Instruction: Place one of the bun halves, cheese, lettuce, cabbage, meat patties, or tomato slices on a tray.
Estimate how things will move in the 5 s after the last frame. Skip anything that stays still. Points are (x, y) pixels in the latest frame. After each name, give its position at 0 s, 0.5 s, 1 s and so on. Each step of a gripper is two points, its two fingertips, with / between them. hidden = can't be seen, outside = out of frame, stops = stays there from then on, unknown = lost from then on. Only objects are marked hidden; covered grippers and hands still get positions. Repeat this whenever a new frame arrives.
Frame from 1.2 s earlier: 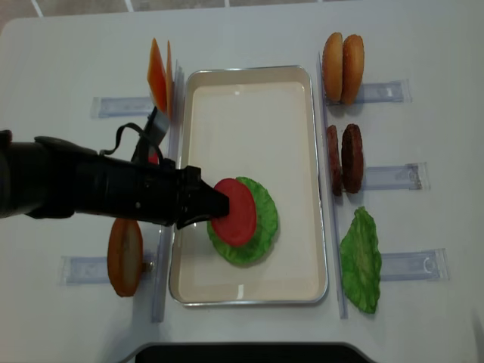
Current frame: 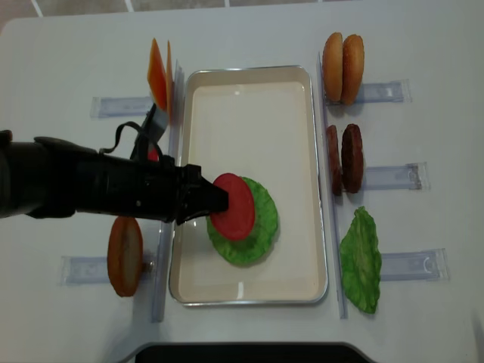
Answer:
red tomato slice: (232, 206) (234, 212) (237, 217) (238, 217) (236, 219) (233, 222) (232, 225) stops
black gripper: (228, 200)/(224, 206) (230, 207)/(226, 212) (232, 211)/(227, 217) (234, 209)/(227, 216) (237, 205)/(221, 218) (233, 198)/(209, 215) (219, 190)/(195, 206) (159, 167)/(138, 174) (78, 162)/(56, 162) (30, 179)/(11, 180) (20, 244)/(11, 264)

